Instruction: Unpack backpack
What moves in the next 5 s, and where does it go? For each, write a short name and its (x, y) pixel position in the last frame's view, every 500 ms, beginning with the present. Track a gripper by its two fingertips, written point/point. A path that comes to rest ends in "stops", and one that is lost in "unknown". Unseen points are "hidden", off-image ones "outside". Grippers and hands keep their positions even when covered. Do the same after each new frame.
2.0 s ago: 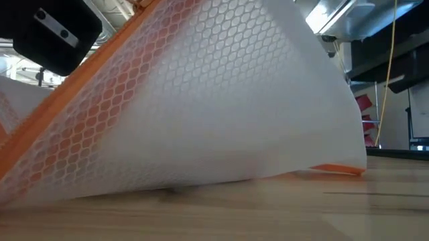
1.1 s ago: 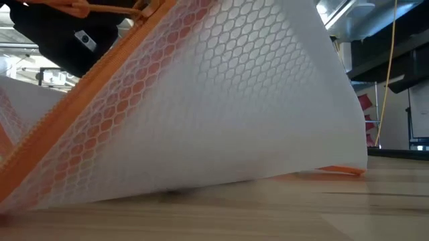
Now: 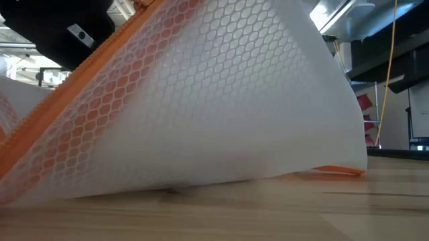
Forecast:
white mesh pouch with orange zipper: (191, 110) (190, 110) (189, 110) (189, 110) (189, 110) (189, 110) (189, 110) (190, 110) (193, 103) (208, 97) (220, 95)

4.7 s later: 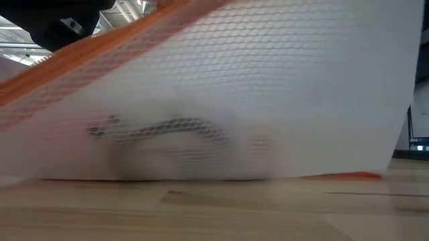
white mesh pouch with orange zipper: (218, 96) (221, 95) (228, 94) (256, 101) (284, 108) (306, 112) (325, 115) (328, 129) (312, 151) (282, 150) (282, 144)
robot's left gripper: outside outside outside (106, 1)/(106, 1) (106, 1)/(106, 1) (106, 3)/(106, 3) (105, 13)/(105, 13) (94, 62)/(94, 62) (73, 106)/(73, 106) (36, 148)/(35, 148) (165, 67)/(155, 62)
robot's right gripper: outside outside outside outside outside outside outside outside outside (377, 116)/(375, 117) (352, 122)/(349, 122)

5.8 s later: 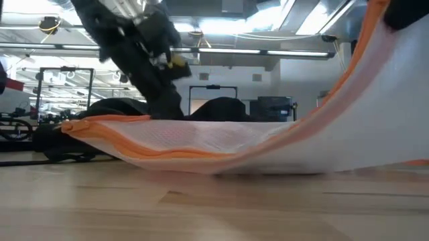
white mesh pouch with orange zipper: (282, 134) (275, 141) (318, 84) (299, 55) (300, 17) (273, 0) (251, 0) (254, 0) (269, 0) (279, 0) (248, 0)
black backpack: (161, 132) (164, 133) (173, 132) (179, 130) (181, 129) (181, 129) (181, 129) (181, 129) (181, 129) (183, 127) (185, 125)
robot's left gripper: (185, 123)/(188, 126) (198, 155)/(201, 158) (202, 153)/(202, 152) (224, 118)/(223, 114) outside (164, 25)/(165, 27) (145, 65)/(136, 74) (153, 92)/(144, 110) (169, 83)/(168, 103) (176, 60)/(183, 78) (176, 49)/(185, 67)
robot's right gripper: (396, 29)/(391, 31) outside outside outside outside outside outside outside outside outside outside

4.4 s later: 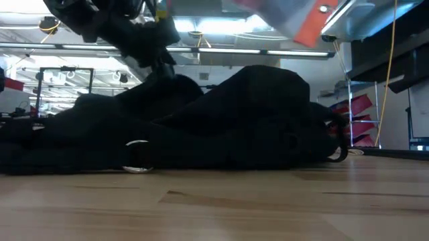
white mesh pouch with orange zipper: (285, 0) (254, 0) (224, 0) (179, 15) (204, 65) (215, 85) (220, 97) (225, 108) (225, 110) (225, 113) (228, 115)
robot's left gripper: (175, 64)/(181, 83) (177, 52)/(184, 71) (175, 47)/(184, 65) (171, 33)/(183, 51) (169, 29)/(180, 48) (164, 17)/(176, 35) (167, 24)/(172, 46) (166, 8)/(163, 34) (175, 73)/(168, 90) (203, 91)/(202, 107) (217, 105)/(218, 128)
robot's right gripper: outside outside outside outside outside (234, 53)/(234, 53) (225, 62)/(224, 65) (223, 13)/(213, 41) (234, 69)/(225, 77) (244, 107)/(235, 111) (239, 94)/(238, 95)

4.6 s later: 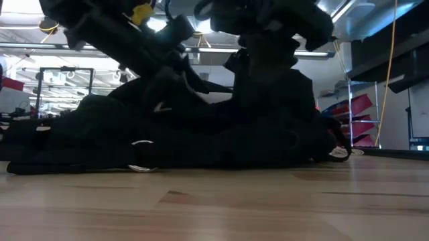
white mesh pouch with orange zipper: (225, 114) (228, 116) (231, 117) (231, 117) (231, 117) (230, 118) (227, 119) (215, 119) (172, 112) (144, 108) (141, 111)
black backpack: (184, 127) (184, 128) (184, 129) (181, 129) (179, 130) (177, 130) (175, 131) (171, 131) (153, 130) (137, 129) (135, 126)
robot's left gripper: (209, 91)/(210, 108) (215, 108)/(216, 132) (207, 103)/(208, 129) (213, 109)/(215, 130) (212, 128)/(212, 141) (212, 144)/(210, 157) (214, 141)/(212, 152) (214, 141)/(213, 151) (215, 141)/(213, 150) (214, 124)/(216, 139) (197, 92)/(192, 114)
robot's right gripper: (243, 105)/(236, 108) (238, 89)/(238, 89) (241, 69)/(240, 69) (245, 77)/(242, 77) (231, 73)/(233, 68) (278, 85)/(282, 71) (253, 102)/(250, 94) (231, 124)/(230, 119) (183, 106)/(184, 106) (144, 68)/(144, 68) (160, 63)/(160, 63)

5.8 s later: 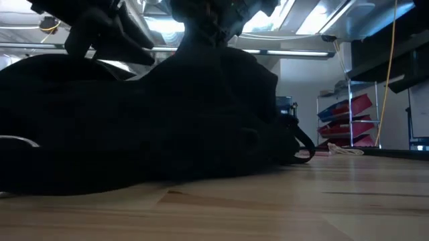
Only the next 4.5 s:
robot's left gripper: (153, 47)/(154, 63) (141, 81)/(128, 93) (140, 90)/(135, 96) (133, 93)/(133, 93) (139, 56)/(139, 56) (125, 52)/(125, 52) (117, 84)/(100, 91) (117, 97)/(98, 104) (104, 103)/(104, 103) (101, 76)/(101, 76)
robot's right gripper: (169, 69)/(169, 69) (170, 71)/(170, 71) (170, 71)/(170, 71) (169, 70)/(169, 70) (165, 64)/(165, 64) (155, 51)/(155, 51) (158, 53)/(160, 55) (161, 57)/(165, 61) stops

